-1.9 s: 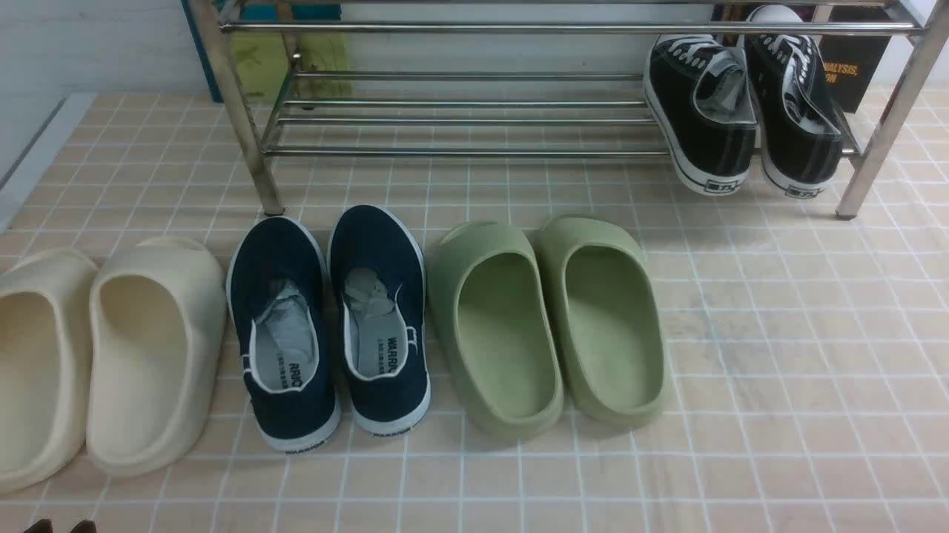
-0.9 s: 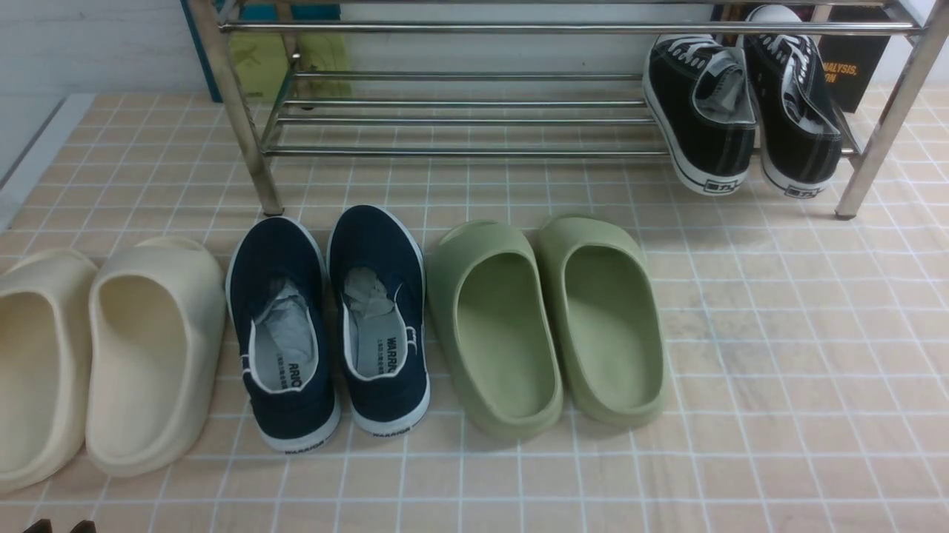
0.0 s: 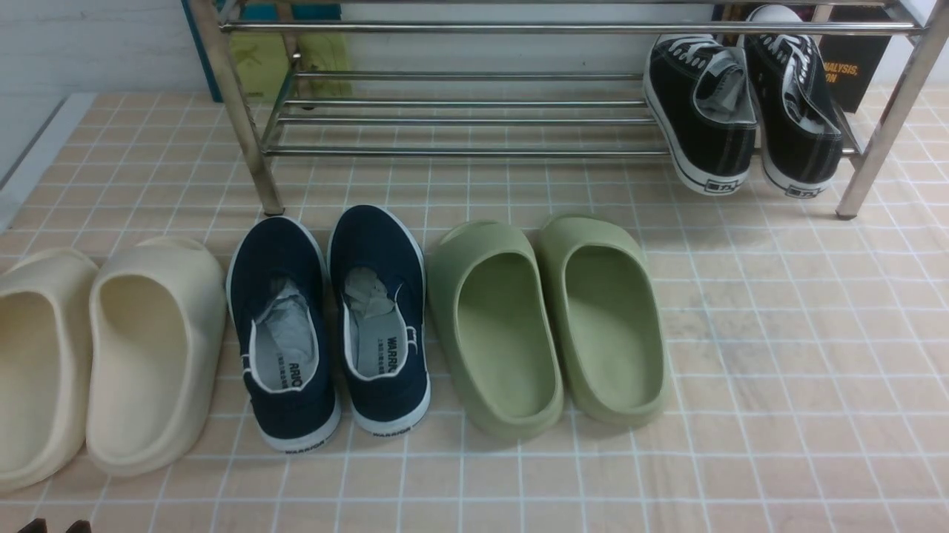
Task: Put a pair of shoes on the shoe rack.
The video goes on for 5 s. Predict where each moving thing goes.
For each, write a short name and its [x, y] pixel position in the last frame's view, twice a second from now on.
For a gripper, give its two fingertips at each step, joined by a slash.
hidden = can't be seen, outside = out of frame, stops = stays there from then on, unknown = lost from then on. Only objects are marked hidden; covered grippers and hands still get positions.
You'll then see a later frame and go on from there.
navy slip-on shoe: [282, 332] [282, 332] [282, 332] [282, 332] [282, 332] [282, 332] [284, 294] [289, 209] [340, 138] [369, 110] [367, 105]
robot's left gripper: [57, 511]/[98, 516] outside/[47, 397] outside outside [192, 328]/[203, 326] [263, 339]/[315, 337] [276, 307]/[281, 306] [271, 200]/[276, 200] [346, 110]/[350, 110] [357, 88]/[366, 87] [351, 94]/[355, 93]

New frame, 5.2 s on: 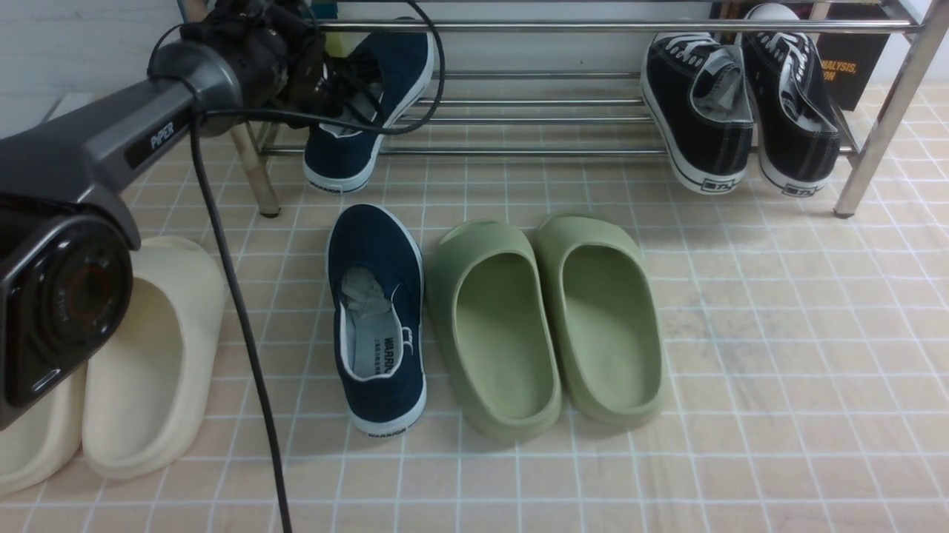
navy slip-on shoe: [366, 104] [338, 99] [338, 104] [338, 104] [338, 104] [319, 104] stops
navy slip-on shoe: [378, 318] [378, 318] [378, 318] [378, 318] [378, 318] [378, 318] [378, 318] [378, 318] [351, 310] [371, 218] [396, 138]
robot's left gripper: [353, 90]/[356, 89] [334, 81]/[356, 71] [332, 95]/[364, 91] [337, 73]/[343, 72] [397, 115]/[399, 115] [351, 94]/[354, 94] [348, 8]/[353, 9] [363, 283]/[384, 285] [372, 317]/[378, 317] [366, 187]/[370, 187] [440, 106]/[444, 107]

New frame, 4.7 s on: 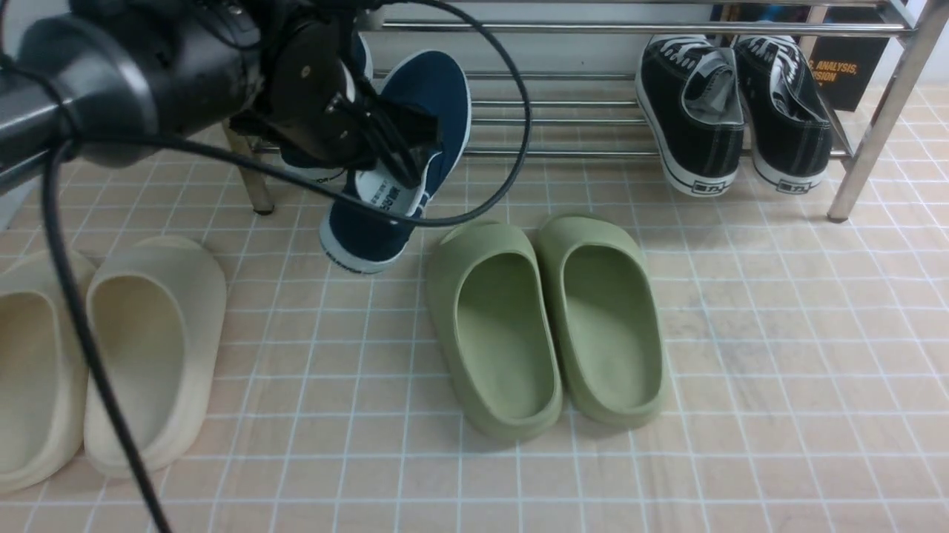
navy slip-on shoe: [397, 160] [396, 124] [396, 96] stops
robot's left gripper: [403, 137]/[407, 138] [452, 77]/[455, 77] [417, 75]/[428, 73] [372, 78]/[412, 74] [401, 64]/[401, 64] [363, 0]/outside [389, 102]/[426, 104] [398, 88]/[402, 87] [407, 72]/[410, 71] [379, 73]/[402, 67] outside

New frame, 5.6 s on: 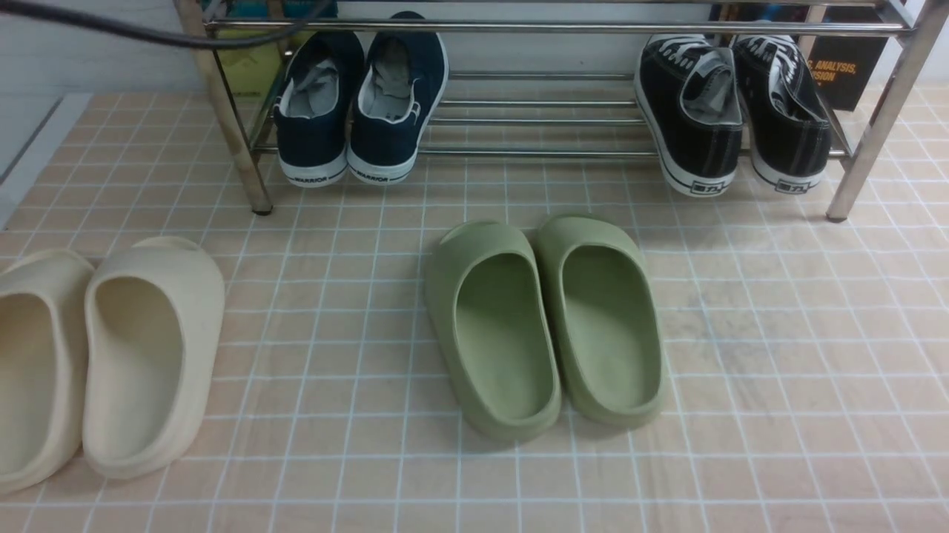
robot's left gripper: outside [55, 130]/[57, 130] [134, 398]/[137, 398] [108, 481]/[113, 481] [63, 442]/[70, 443] [119, 519]/[126, 520] [96, 517]/[103, 518] stops

